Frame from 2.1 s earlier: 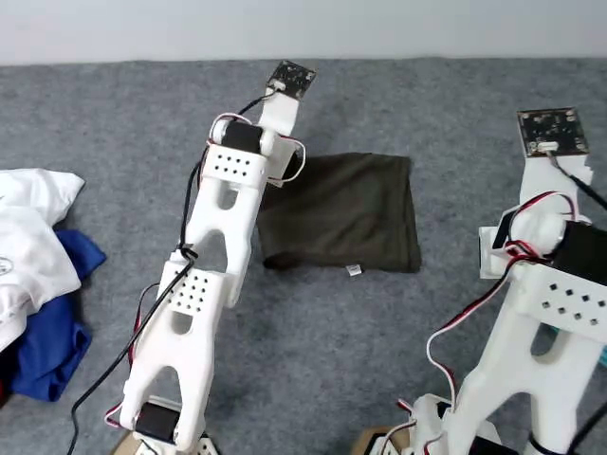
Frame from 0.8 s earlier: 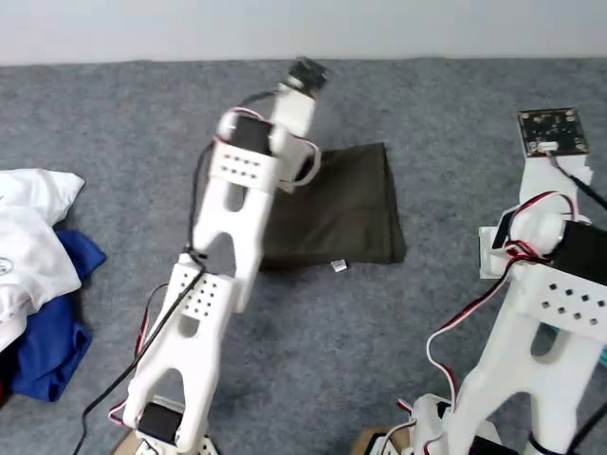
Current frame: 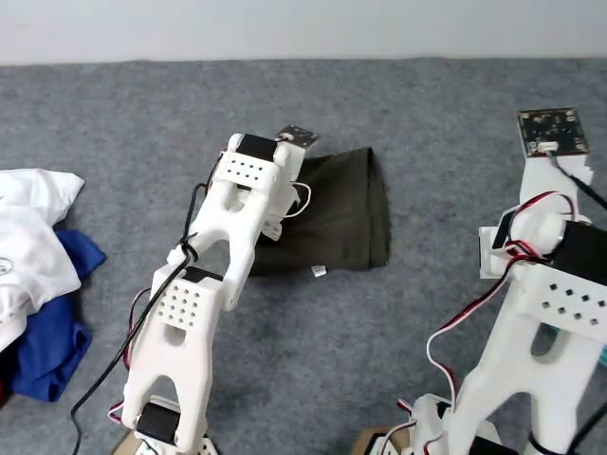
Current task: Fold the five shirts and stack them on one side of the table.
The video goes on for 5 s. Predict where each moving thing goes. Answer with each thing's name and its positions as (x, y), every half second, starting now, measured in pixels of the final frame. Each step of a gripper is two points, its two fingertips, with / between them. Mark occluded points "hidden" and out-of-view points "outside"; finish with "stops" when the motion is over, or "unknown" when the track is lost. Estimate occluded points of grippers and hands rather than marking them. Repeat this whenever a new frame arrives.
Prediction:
left gripper: (261, 223)/(269, 226) (253, 184)/(263, 187) (233, 180)/(243, 182) (227, 166)/(236, 168) (210, 136)/(220, 137) (84, 184)/(95, 181) (17, 225)/(28, 221) (17, 225)/(28, 221) (4, 239)/(15, 234) stops
right gripper: (520, 237)/(531, 237) (520, 237)/(531, 237) (520, 237)/(531, 237) (520, 237)/(531, 237) (466, 234)/(477, 232) (387, 229)/(397, 227) (359, 221)/(370, 218) (350, 221)/(360, 218) (350, 223)/(360, 220) (379, 213)/(390, 210) (390, 207)/(401, 205)

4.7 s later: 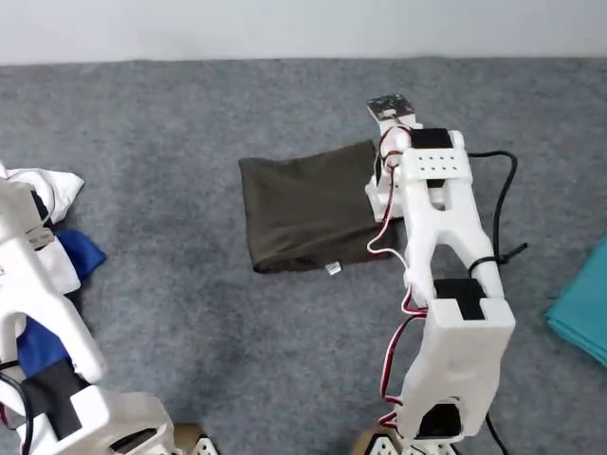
folded dark olive shirt: (320, 209) (320, 209) (320, 209) (320, 209) (316, 210) (323, 211) (403, 216) (435, 200) (438, 198) stops
left gripper: (4, 239)/(15, 234) (4, 239)/(15, 234) (4, 239)/(15, 234) (4, 239)/(15, 234) (4, 239)/(15, 234) (3, 240)/(13, 236) (0, 248)/(3, 244) (2, 241)/(13, 237) stops
right gripper: (389, 209)/(399, 207) (391, 206)/(402, 204) (371, 191)/(387, 189) (356, 193)/(378, 192) (344, 192)/(365, 190) (351, 177)/(360, 172) (435, 182)/(443, 175) (458, 165)/(468, 154) (461, 158)/(479, 155) (461, 150)/(487, 160) (446, 145)/(475, 166)

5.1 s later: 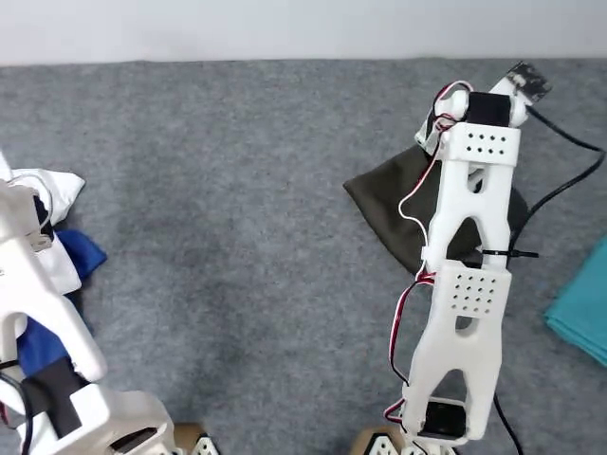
folded dark olive shirt: (439, 197) (439, 197) (439, 196) (455, 202) (498, 218) (540, 235) (580, 255) (602, 280) (605, 299) (605, 310) (605, 318)
right gripper: (441, 144)/(469, 168) (435, 174)/(462, 196) (442, 193)/(461, 209) (465, 198)/(475, 206) (511, 204)/(520, 211) (558, 209)/(566, 217) (596, 228)/(600, 236) outside outside outside outside

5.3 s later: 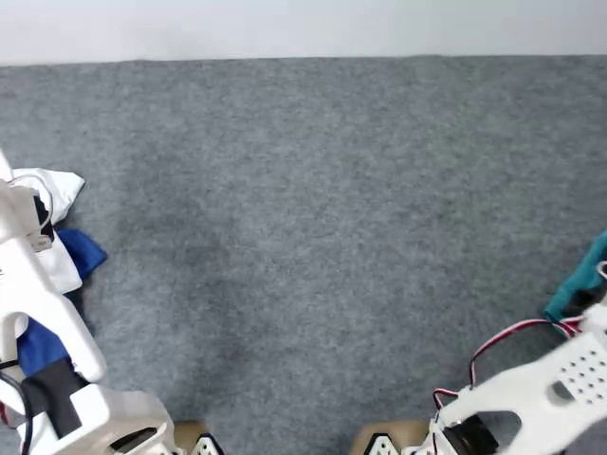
folded dark olive shirt: (605, 322) (605, 320) (605, 319) (605, 311) stops
left gripper: (2, 241)/(13, 236) (4, 242)/(15, 238) (5, 243)/(16, 239) (5, 243)/(16, 239) (5, 243)/(16, 239) (5, 243)/(16, 239) (5, 243)/(16, 239) (2, 239)/(13, 237) (7, 249)/(27, 255) (13, 266)/(48, 288) (18, 267)/(44, 287)
right gripper: outside (599, 281)/(605, 292) (602, 279)/(605, 290) (574, 285)/(590, 300) (592, 270)/(601, 287) (604, 249)/(605, 264) (603, 222)/(605, 234) (557, 219)/(578, 227) (506, 247)/(537, 251) (489, 280)/(516, 283) (487, 285)/(514, 288)

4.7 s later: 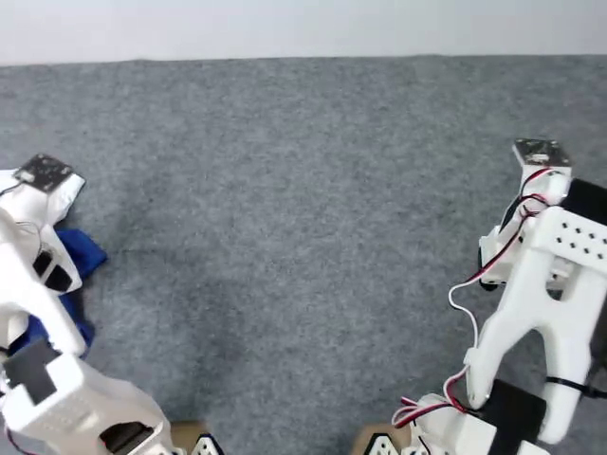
white printed shirt: (11, 251) (11, 251) (100, 247) (189, 242) (225, 249) (173, 267) (138, 279) (140, 279) (131, 282) (128, 282) (124, 279)
left gripper: (13, 269)/(52, 298) (21, 265)/(39, 280) (108, 226)/(122, 237) (196, 187)/(206, 195) (215, 190)/(222, 196) (102, 262)/(110, 267) (39, 300)/(52, 312) (52, 297)/(78, 325) (43, 338)/(68, 371) (52, 355)/(74, 384) (59, 363)/(67, 373)
right gripper: (487, 285)/(514, 288) (487, 285)/(514, 288) (487, 285)/(515, 288) (487, 285)/(516, 288) (487, 285)/(516, 288) (487, 285)/(516, 288) (479, 282)/(507, 284) (461, 277)/(489, 277) stops

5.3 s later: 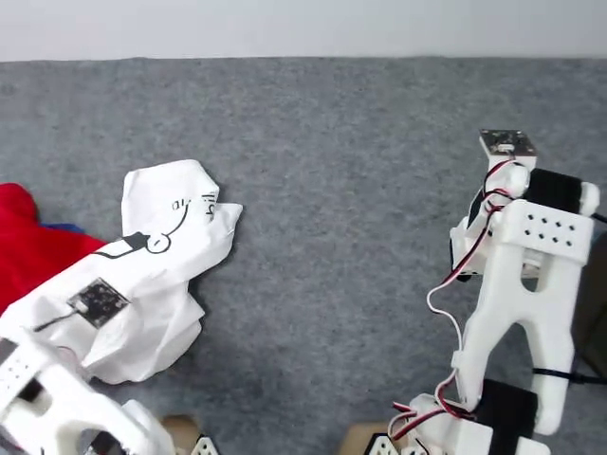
white printed shirt: (123, 280) (127, 279) (111, 289) (111, 289) (111, 289) (111, 289) (110, 286) (109, 283) (143, 251) (247, 189) (285, 204)
left gripper: (54, 355)/(60, 361) (11, 343)/(18, 350) outside outside outside outside outside outside (9, 237)/(19, 235) (9, 117)/(27, 123) (5, 105)/(14, 111)
right gripper: (461, 277)/(489, 277) (455, 275)/(484, 275) (364, 248)/(390, 238) (254, 255)/(272, 233) (214, 268)/(222, 239) (194, 264)/(200, 237) (193, 240)/(197, 222) (191, 217)/(194, 207) (256, 135)/(261, 127) (403, 63)/(415, 57) (519, 82)/(528, 79)

